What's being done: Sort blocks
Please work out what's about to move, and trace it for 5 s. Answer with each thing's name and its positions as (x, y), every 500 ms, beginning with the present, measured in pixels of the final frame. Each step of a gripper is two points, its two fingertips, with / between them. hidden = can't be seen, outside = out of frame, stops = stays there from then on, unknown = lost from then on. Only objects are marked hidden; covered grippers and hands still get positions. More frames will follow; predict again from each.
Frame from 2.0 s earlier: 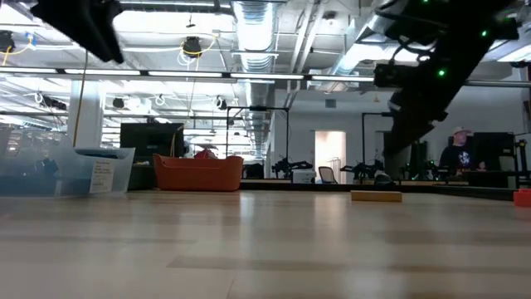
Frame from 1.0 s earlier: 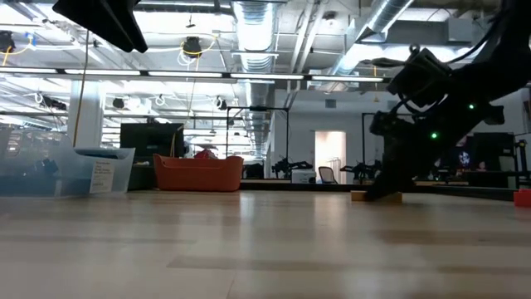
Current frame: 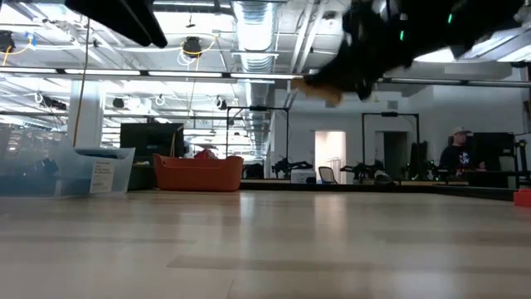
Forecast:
wooden block: (317, 91) (271, 58) (258, 54) (246, 51) (241, 40) (83, 29) hidden hidden hidden hidden hidden
red plastic block: (524, 198) (524, 198) (524, 198) (524, 198) (524, 198) (524, 198) (524, 198) (524, 198) (524, 198) (516, 198) (474, 198)
robot's left gripper: (165, 43)/(151, 42) (204, 57)/(188, 67) (218, 36)/(197, 50) (231, 28)/(212, 45) (232, 36)/(227, 40) (101, 6)/(89, 1) outside outside (86, 78)/(54, 69) (81, 82)/(47, 74) (80, 82)/(47, 74)
robot's right gripper: (307, 88)/(308, 92) (259, 47)/(258, 56) (240, 59)/(240, 69) (233, 39)/(232, 50) (229, 24)/(228, 36) (258, 70)/(257, 91) (302, 95)/(306, 110) (440, 129)/(444, 131) (491, 158)/(496, 148) outside outside

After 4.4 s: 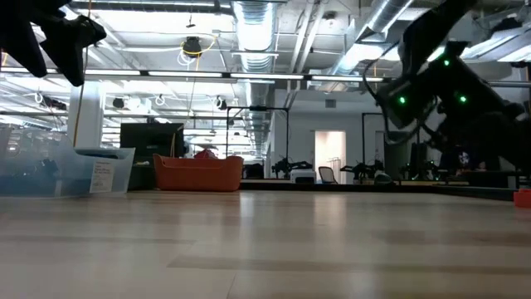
red plastic block: (524, 198) (483, 198) (441, 198) (407, 197) (393, 197) (397, 197) (382, 186) (331, 158) hidden hidden hidden
robot's left gripper: (81, 82)/(48, 73) (80, 82)/(47, 74) (81, 82)/(47, 74) (78, 82)/(43, 73) (74, 83)/(38, 72) (70, 84)/(33, 72) (69, 84)/(32, 72) (75, 83)/(39, 73) (135, 76)/(118, 74) (200, 27)/(195, 18) outside
robot's right gripper: outside (529, 190)/outside (496, 199)/(500, 193) (412, 173)/(421, 170) (416, 173)/(391, 168) (411, 196)/(385, 190) (414, 203)/(389, 198) (365, 178)/(357, 176) (209, 35)/(212, 39) outside outside

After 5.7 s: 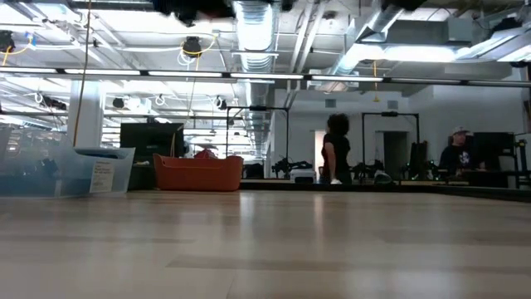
red plastic block: hidden hidden hidden hidden hidden hidden hidden (446, 146) (386, 110) (285, 51) (220, 32)
robot's left gripper: (233, 7)/(230, 2) (203, 108)/(205, 109) (196, 153)/(201, 156) (203, 142)/(207, 145) (215, 103)/(217, 104) (220, 98)/(219, 98) (204, 108)/(201, 108) (201, 102)/(192, 101) (222, 97)/(211, 90) (243, 54)/(233, 40) (248, 39)/(241, 28)
robot's right gripper: outside (272, 62)/(283, 68) (268, 126)/(278, 124) (420, 116)/(423, 128) outside outside outside outside (311, 81)/(316, 85) (240, 1)/(244, 7) outside/(212, 6)

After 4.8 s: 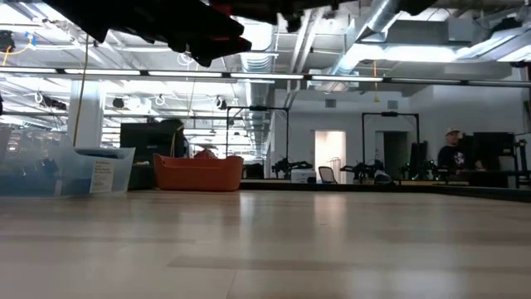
red plastic block: (224, 15) (215, 56) (206, 98) (200, 123) hidden hidden hidden hidden hidden hidden hidden
robot's left gripper: (247, 43)/(240, 29) (247, 46)/(244, 40) (210, 115)/(213, 115) (192, 165)/(197, 165) (201, 122)/(208, 120) (180, 63)/(177, 48) (164, 21)/outside (158, 14)/outside (148, 29)/(127, 13) (130, 37)/(107, 21) (125, 48)/(102, 34)
robot's right gripper: (215, 1)/(221, 6) (215, 7)/(225, 14) (280, 60)/(293, 64) (259, 104)/(272, 104) (283, 91)/(293, 93) (317, 30)/(326, 35) (351, 84)/(357, 89) (380, 95)/(380, 104) (394, 82)/(393, 89) (416, 64)/(413, 71) (434, 41)/(427, 49)

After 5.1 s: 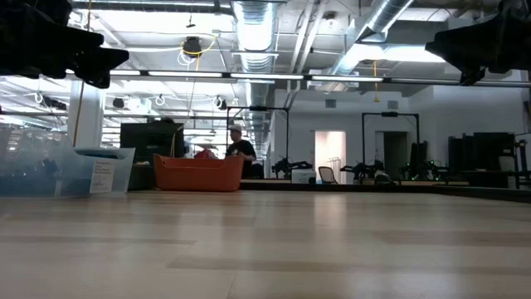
robot's left gripper: (126, 54)/(103, 41) (127, 66)/(105, 56) stops
robot's right gripper: (434, 40)/(427, 49) (433, 55)/(427, 59) (433, 67)/(427, 71) (429, 73)/(424, 75) (416, 95)/(413, 95) stops

